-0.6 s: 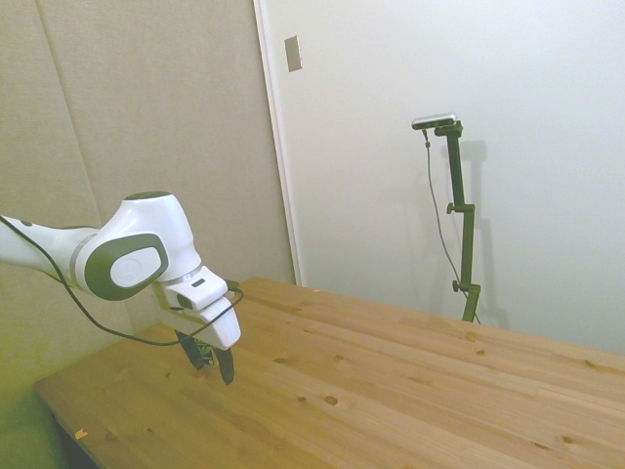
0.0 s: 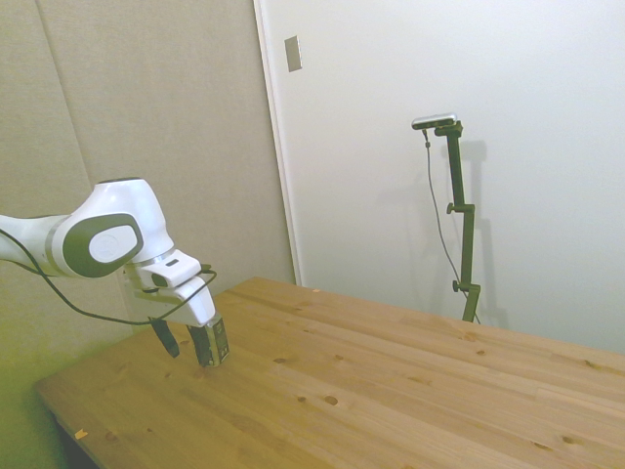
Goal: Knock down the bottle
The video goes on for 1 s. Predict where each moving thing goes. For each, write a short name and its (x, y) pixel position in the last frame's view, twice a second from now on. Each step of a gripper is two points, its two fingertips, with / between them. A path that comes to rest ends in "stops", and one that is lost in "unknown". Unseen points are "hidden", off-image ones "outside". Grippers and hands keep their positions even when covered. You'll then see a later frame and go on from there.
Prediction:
gripper: (203, 358)/(176, 350) (193, 331)/(174, 328) (194, 310)/(187, 310)

